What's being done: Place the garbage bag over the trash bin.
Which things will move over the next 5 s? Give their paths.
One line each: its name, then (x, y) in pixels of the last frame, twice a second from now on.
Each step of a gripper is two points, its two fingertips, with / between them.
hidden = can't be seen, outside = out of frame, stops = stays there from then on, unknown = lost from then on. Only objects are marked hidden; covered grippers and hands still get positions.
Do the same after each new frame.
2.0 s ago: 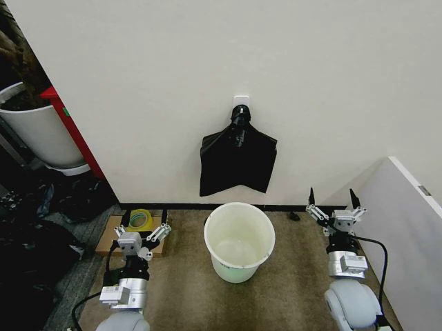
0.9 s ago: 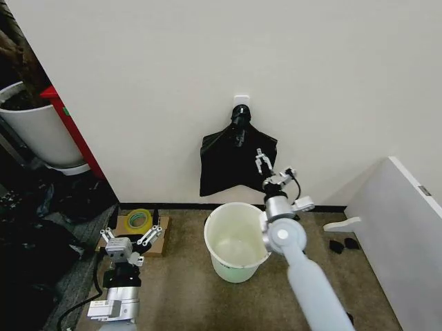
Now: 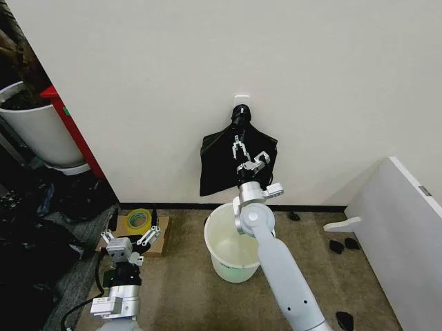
black garbage bag: (238, 156) (238, 156) (239, 161) (239, 172) (231, 183) (235, 179) (235, 177) (234, 171) stops
robot's right gripper: (239, 137)/(236, 131) (240, 135)/(240, 135) (238, 180)/(238, 180) (233, 221)/(233, 221) (233, 252)/(233, 252) (243, 227)/(239, 238) (260, 211)/(244, 232) (283, 196)/(259, 202) (259, 183)/(244, 197) (257, 184)/(250, 193) (263, 184)/(262, 184)

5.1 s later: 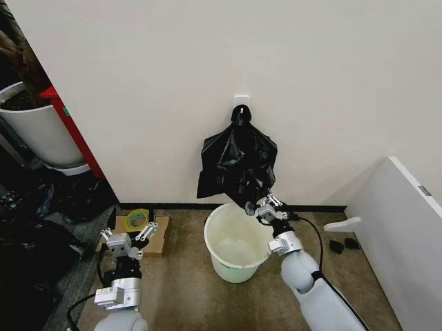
black garbage bag: (237, 170) (238, 168) (240, 173) (240, 173) (240, 172) (238, 169) (237, 165) (235, 169) (233, 172) (238, 183) (242, 193)
robot's left gripper: (117, 210)/(150, 206) (155, 178)/(185, 194) (190, 156)/(206, 182) (219, 162)/(226, 188) (221, 169)/(223, 191) (211, 175)/(213, 184) (205, 164)/(205, 164) (197, 172)/(197, 172) (174, 181)/(175, 181) (174, 191)/(174, 191) (181, 174)/(181, 174)
robot's right gripper: (262, 184)/(262, 184) (239, 173)/(238, 173) (229, 177)/(228, 177) (227, 178)/(227, 178) (230, 176)/(230, 176) (237, 172)/(237, 172) (246, 177)/(245, 177) (269, 176)/(269, 176) (288, 194)/(288, 194) (295, 203)/(295, 202) (291, 175)/(291, 175)

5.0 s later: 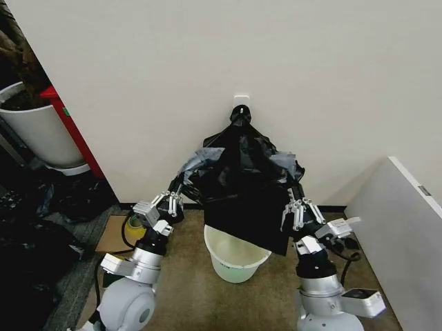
black garbage bag: (242, 193) (235, 208) (237, 217) (237, 228) (238, 239) (238, 249) (238, 246) (238, 243) (238, 246) (238, 248) (233, 247)
robot's left gripper: (181, 174)/(181, 174) (192, 194)/(192, 194) (197, 212)/(197, 212) (195, 231)/(195, 231) (188, 234)/(188, 234) (191, 254)/(191, 254) (184, 252)/(185, 252) (189, 253)/(190, 253) (186, 256)/(186, 256) (187, 253)/(187, 253) (171, 247)/(181, 246)
robot's right gripper: (291, 175)/(291, 175) (274, 188)/(274, 188) (275, 204)/(274, 204) (273, 229)/(273, 229) (275, 233)/(275, 233) (273, 282)/(273, 282) (280, 269)/(280, 269) (280, 269)/(280, 269) (283, 270)/(283, 270) (281, 264)/(281, 264) (289, 268)/(278, 269)

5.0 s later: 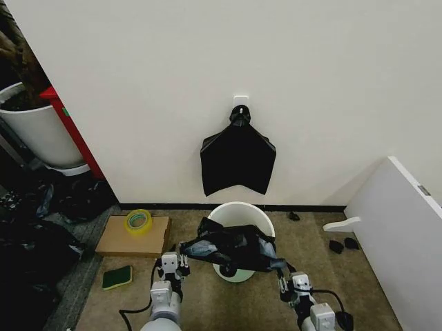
black garbage bag: (233, 247) (233, 252) (241, 252) (243, 250) (242, 250) (239, 250) (236, 250) stops
robot's left gripper: (171, 247)/(181, 246) (156, 258)/(182, 254) (179, 259)/(206, 266) (202, 252)/(222, 271) (190, 240)/(204, 264) (182, 242)/(190, 270) (177, 238)/(185, 262) (165, 230)/(168, 253) (163, 210)/(177, 225) (147, 198)/(172, 198) (147, 206)/(174, 204)
robot's right gripper: (289, 268)/(278, 269) (305, 273)/(279, 274) (305, 261)/(275, 264) (301, 261)/(271, 264) (300, 263)/(270, 265) (300, 264)/(270, 266) (300, 262)/(271, 264) (303, 253)/(275, 254) (290, 247)/(260, 253) (278, 199)/(253, 206) (261, 188)/(246, 200)

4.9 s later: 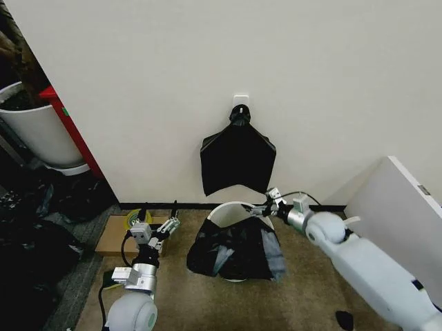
black garbage bag: (235, 251) (235, 251) (232, 247) (226, 237) (224, 245) (233, 241) (240, 247) stops
white trash bin: (239, 241) (239, 241) (238, 239) (237, 235) (243, 240) (253, 246) (259, 252) stops
robot's left gripper: (147, 204)/(174, 203) (145, 209)/(171, 206) (140, 213)/(166, 208) (133, 216)/(160, 209) (135, 214)/(162, 207) (135, 214)/(162, 207) (136, 215)/(163, 208) (139, 217)/(166, 210) (138, 218)/(165, 211) (158, 226)/(184, 222) (193, 236)/(215, 237)
robot's right gripper: (259, 192)/(243, 204) (262, 197)/(247, 208) (260, 204)/(249, 211) (266, 218)/(263, 218) (271, 236)/(271, 236) (282, 254)/(282, 254) (295, 250)/(285, 242) (288, 228)/(261, 221) (265, 235)/(240, 246) (258, 227)/(245, 232) (259, 227)/(259, 227)

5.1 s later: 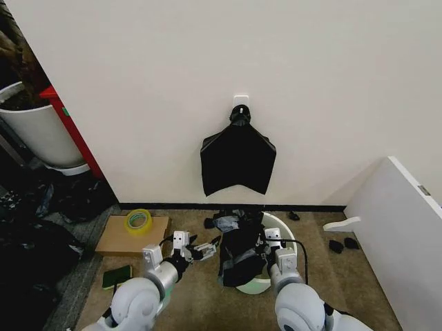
black garbage bag: (241, 246) (243, 246) (244, 246) (247, 243) (241, 246) (237, 235) (234, 224) (229, 215) (224, 209) (218, 202) (222, 200)
white trash bin: (260, 252) (259, 252) (259, 252) (258, 252) (251, 256) (240, 251) (230, 245) (222, 234) (218, 219) (213, 203) (218, 204)
robot's left gripper: (197, 237)/(219, 238) (218, 236)/(241, 238) (225, 236)/(247, 239) (230, 242)/(242, 243) (224, 241)/(224, 241) (210, 236)/(210, 236) (205, 230)/(205, 230) (195, 209)/(195, 209) (184, 183)/(184, 183) (184, 189)/(184, 189) (189, 197)/(190, 197)
robot's right gripper: (260, 226)/(260, 227) (260, 226)/(260, 226) (267, 225)/(267, 225) (276, 229)/(275, 229) (272, 226)/(272, 226) (266, 207)/(266, 207) (285, 208)/(285, 208) (273, 214)/(273, 214) (264, 227)/(264, 227) (277, 223)/(263, 225) (275, 235)/(248, 246)

